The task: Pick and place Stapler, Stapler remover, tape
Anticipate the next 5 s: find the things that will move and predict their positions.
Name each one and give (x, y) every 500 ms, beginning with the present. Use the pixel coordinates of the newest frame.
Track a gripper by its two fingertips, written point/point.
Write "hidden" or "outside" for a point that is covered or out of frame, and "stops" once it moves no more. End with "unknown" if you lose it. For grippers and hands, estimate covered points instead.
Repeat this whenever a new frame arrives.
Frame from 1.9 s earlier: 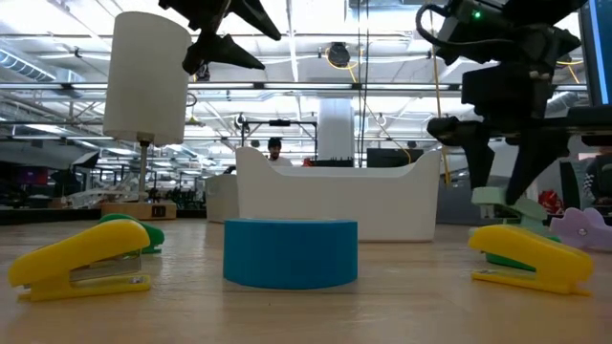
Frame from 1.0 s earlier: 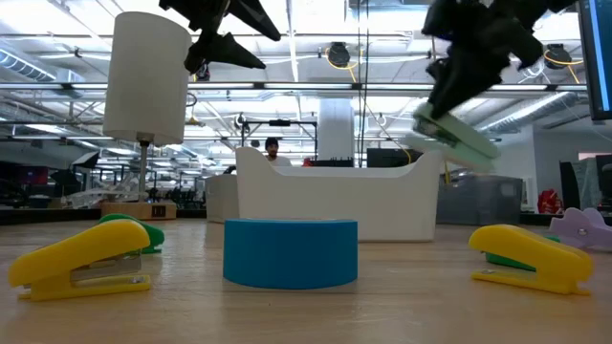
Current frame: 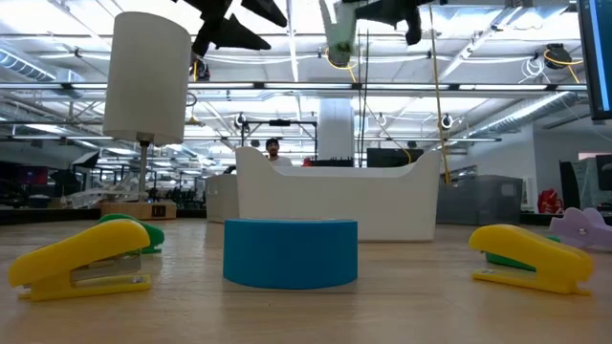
pale mint stapler: (339, 31) (324, 58) (321, 79) (321, 71) (317, 57) (312, 48) (307, 51) (305, 53) (296, 46) (286, 35) (280, 39)
robot's left gripper: (271, 46)/(288, 24) (262, 24)/(282, 13) (279, 33)/(300, 39) (283, 23)/(303, 32) (280, 7)/(298, 22) (276, 10)/(287, 31) (275, 23)/(282, 48) (277, 20)/(285, 44) (280, 19)/(287, 44) (280, 25)/(286, 49) (274, 30)/(278, 43)
robot's right gripper: (344, 4)/(349, 15) (333, 46)/(338, 57) (329, 74)/(333, 86) (331, 66)/(334, 78) (328, 54)/(329, 66) (321, 48)/(321, 60) (312, 39)/(315, 51) (308, 41)/(311, 53) (301, 33)/(303, 45) (294, 27)/(295, 40) (294, 32)/(296, 48)

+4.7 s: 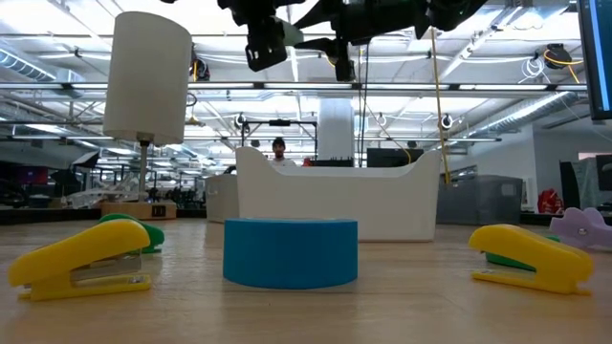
pale mint stapler: (283, 34) (278, 42) (274, 49) hidden (277, 115) (272, 151) (276, 172) hidden hidden hidden hidden
robot's left gripper: (277, 29)/(281, 45) (272, 33)/(276, 46) (264, 44)/(268, 56) (266, 52)/(274, 61) (278, 117)/(288, 119) (272, 147)/(282, 146) (280, 171)/(290, 171) (278, 190)/(287, 191) (279, 187)/(290, 187) (279, 185)/(295, 186) (272, 130)/(288, 126)
robot's right gripper: (294, 30)/(295, 43) (291, 25)/(296, 50) (294, 35)/(302, 61) (324, 69)/(336, 84) (365, 22)/(374, 37) (370, 17)/(378, 32) (371, 19)/(378, 31) stops

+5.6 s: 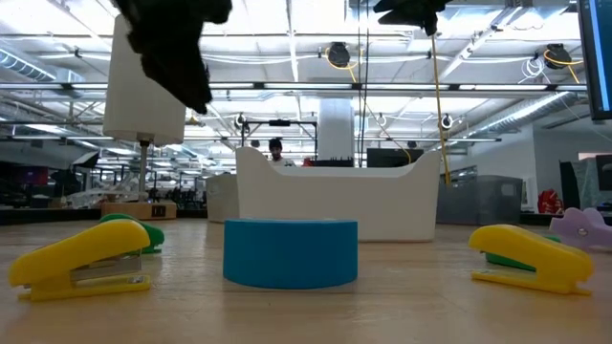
dark green stapler: (128, 235) (128, 235) (128, 235) (128, 235) (128, 235) (128, 235) (128, 235) (128, 235) (169, 174) (219, 108) (255, 117)
robot's left gripper: (206, 115)/(211, 107) (204, 123)/(202, 105) (202, 121)/(208, 93) (186, 159)/(196, 125) (162, 161)/(168, 133) (115, 231)/(119, 221) (130, 229)/(133, 221) (128, 261)/(125, 264) (144, 233)/(146, 232) (233, 116)/(239, 114) (263, 126)/(268, 124)
robot's right gripper: (374, 11)/(377, 23) (375, 11)/(378, 23) (407, 3)/(407, 16) (434, 57)/(435, 69) (443, 77)/(444, 90) (443, 81)/(444, 95) stops

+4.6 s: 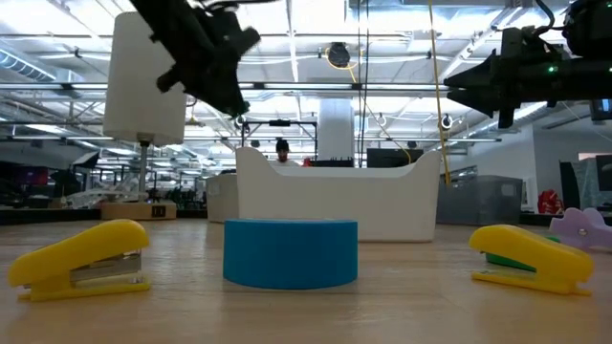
dark green stapler: (229, 103) (262, 120) (284, 156) hidden hidden hidden hidden hidden hidden hidden hidden
yellow stapler: (81, 261) (81, 261) (81, 261) (81, 261) (81, 261) (81, 261) (81, 261) (81, 261) (81, 261) (81, 261) (72, 280)
robot's left gripper: (239, 114)/(245, 113) (271, 131)/(277, 129) (291, 163)/(296, 162) (253, 173)/(259, 173) (228, 178)/(234, 180) (226, 182)/(235, 184) (231, 175)/(246, 176) (243, 123)/(251, 112) (213, 67)/(210, 38) (161, 104)/(139, 46) (104, 219)/(77, 180)
robot's right gripper: (444, 84)/(446, 97) (443, 86)/(446, 99) (443, 87)/(446, 100) (443, 89)/(446, 101) (443, 89)/(446, 101) (443, 89)/(446, 101) (443, 89)/(446, 101) (443, 89)/(446, 101) (443, 89)/(446, 101) (443, 93)/(446, 103) (443, 98)/(446, 108)

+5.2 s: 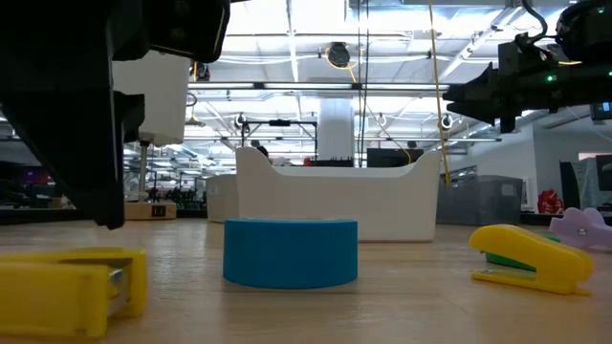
yellow stapler: (67, 291) (62, 295) (62, 295) (71, 284) (118, 267) (168, 224) (207, 164) (245, 105) (274, 95) hidden hidden
robot's left gripper: (114, 224)/(102, 194) (124, 198)/(102, 143) (79, 266)/(10, 235) (93, 319)/(26, 334) (122, 315)/(107, 320) (64, 235)/(60, 236) (176, 165)/(182, 164) (244, 105)/(250, 105) (278, 113)/(283, 113) (286, 171)/(291, 171) (283, 191)/(288, 191)
robot's right gripper: (443, 98)/(446, 109) (443, 99)/(446, 109) (443, 102)/(446, 112) (443, 106)/(447, 115) (444, 108)/(449, 117) stops

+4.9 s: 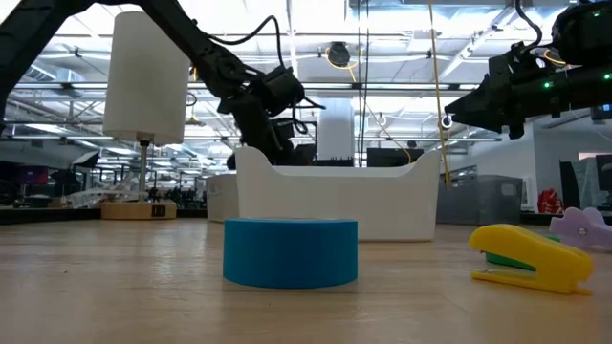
robot's left gripper: (284, 190)/(289, 190) (280, 190)/(291, 191) (287, 153)/(301, 151) (309, 101)/(322, 90) (329, 69)/(341, 52) (334, 60)/(345, 42) (269, 47)/(270, 27) (177, 57)/(167, 34) (142, 69)/(125, 45) (141, 75)/(123, 52) (141, 77)/(123, 54)
robot's right gripper: (445, 112)/(451, 120) (445, 109)/(451, 118) (445, 109)/(451, 118) (445, 110)/(451, 118) (445, 109)/(451, 118) (445, 108)/(451, 117) (451, 45)/(446, 62) (453, 1)/(444, 20) outside outside/(441, 8) outside/(499, 47)

